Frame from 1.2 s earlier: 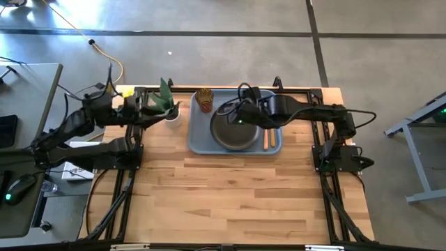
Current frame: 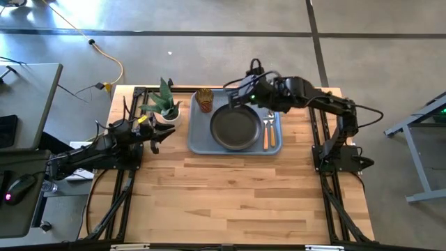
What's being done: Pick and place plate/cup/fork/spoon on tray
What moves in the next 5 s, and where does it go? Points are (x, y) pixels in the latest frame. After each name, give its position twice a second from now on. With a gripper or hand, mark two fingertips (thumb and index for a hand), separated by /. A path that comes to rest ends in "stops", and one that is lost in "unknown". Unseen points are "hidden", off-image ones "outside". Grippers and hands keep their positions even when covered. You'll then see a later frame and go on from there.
robot's right gripper: (237, 90)/(243, 88) (267, 79)/(273, 76) (300, 92)/(305, 89) (292, 124)/(294, 119) (288, 135)/(289, 131) (284, 140)/(284, 135) (281, 144)/(280, 140) stops

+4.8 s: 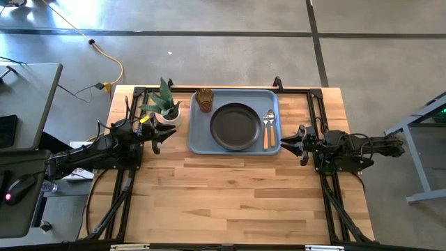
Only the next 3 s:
human hand: outside outside outside (11, 188)/(25, 188) (9, 190)/(22, 187) (7, 191)/(19, 184) (5, 193)/(15, 182)

